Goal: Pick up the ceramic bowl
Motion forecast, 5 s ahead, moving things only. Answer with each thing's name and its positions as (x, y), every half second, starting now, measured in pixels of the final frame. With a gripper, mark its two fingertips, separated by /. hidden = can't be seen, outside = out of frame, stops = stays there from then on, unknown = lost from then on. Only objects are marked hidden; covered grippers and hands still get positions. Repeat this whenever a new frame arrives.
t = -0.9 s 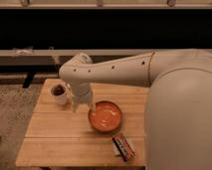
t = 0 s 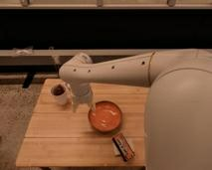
robot's right gripper: (74, 112)/(95, 110) (74, 112)/(95, 109) (75, 111)/(95, 108) (78, 114)/(96, 111) (80, 118)/(98, 115) (81, 121)/(98, 118) (89, 120)/(94, 120) (91, 116)/(93, 116) (87, 116)/(94, 116) (81, 120)/(101, 117) (81, 121)/(103, 118)

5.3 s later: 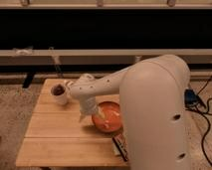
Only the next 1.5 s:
robot's right gripper: (81, 122)/(103, 119) (83, 125)/(104, 122) (91, 125)/(100, 124) (93, 120)/(95, 120)

